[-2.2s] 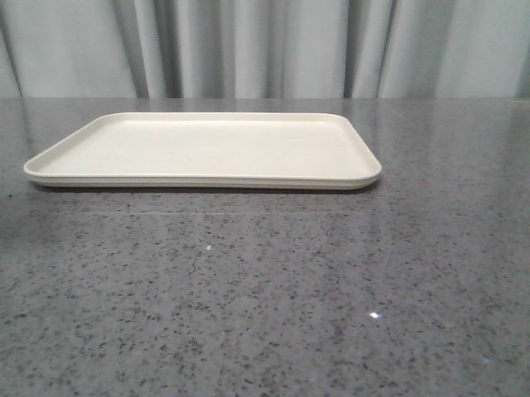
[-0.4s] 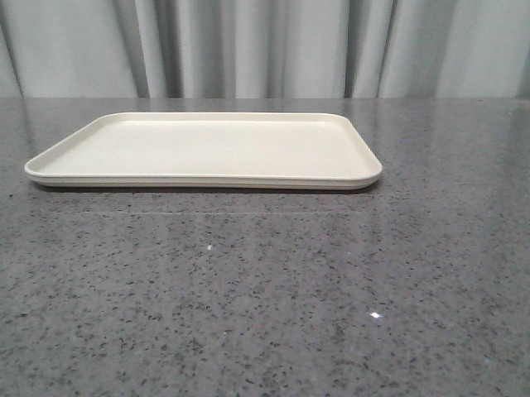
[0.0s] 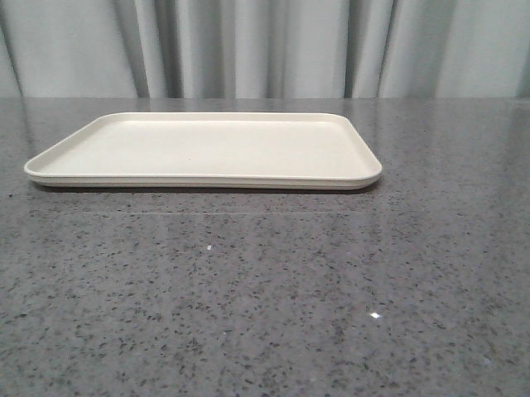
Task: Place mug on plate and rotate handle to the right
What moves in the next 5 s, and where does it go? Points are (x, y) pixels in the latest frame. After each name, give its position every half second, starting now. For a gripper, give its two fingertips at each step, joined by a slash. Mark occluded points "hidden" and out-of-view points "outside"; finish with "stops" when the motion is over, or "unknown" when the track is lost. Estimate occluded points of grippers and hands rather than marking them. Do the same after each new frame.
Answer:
white smiley mug with black handle: hidden hidden hidden hidden hidden hidden hidden hidden (181, 12) (194, 48) (207, 83)

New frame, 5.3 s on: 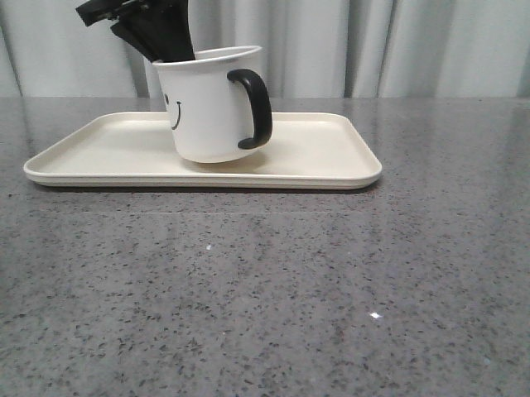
white smiley mug with black handle: (214, 105) (214, 104) (213, 113) stops

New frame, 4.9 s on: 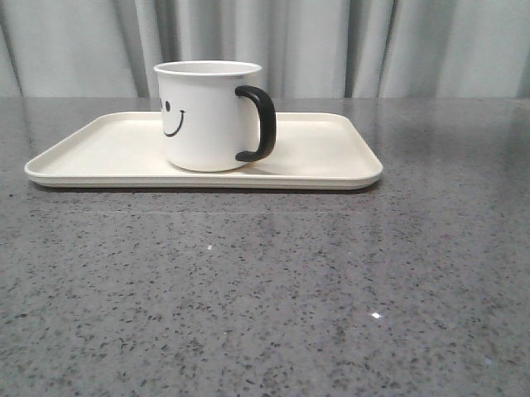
white smiley mug with black handle: (213, 116) (213, 116) (213, 116) (213, 116) (213, 116) (213, 116) (213, 116) (215, 115) (217, 108) (213, 80) (204, 84)
right gripper: outside outside (237, 22)/(272, 21) (231, 41)/(267, 39) (222, 67)/(256, 65) (214, 88)/(248, 86) (215, 90)/(247, 87) (223, 93)/(244, 91) (231, 87)/(240, 85) (228, 55)/(237, 53) (214, 59)/(224, 56)

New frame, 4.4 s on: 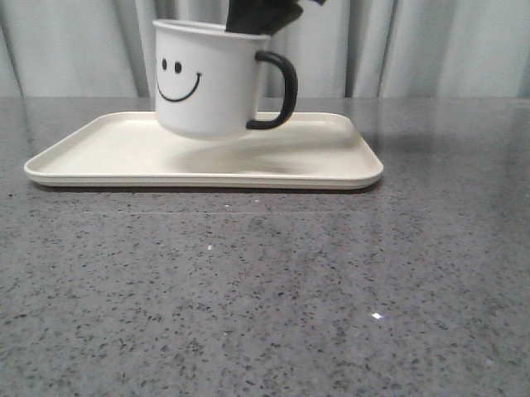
white smiley mug with black handle: (215, 79) (206, 83) (196, 87) (204, 98) (214, 99) (218, 113) (216, 116) (224, 115) (222, 116) (219, 117) (216, 117)
right gripper: (231, 55)/(240, 52) (217, 58)/(227, 55) (202, 61)/(214, 59) (205, 77)/(217, 74) (214, 79)/(225, 76) (218, 96)/(229, 92) (216, 99)/(228, 96) (224, 98)/(236, 95) outside outside outside

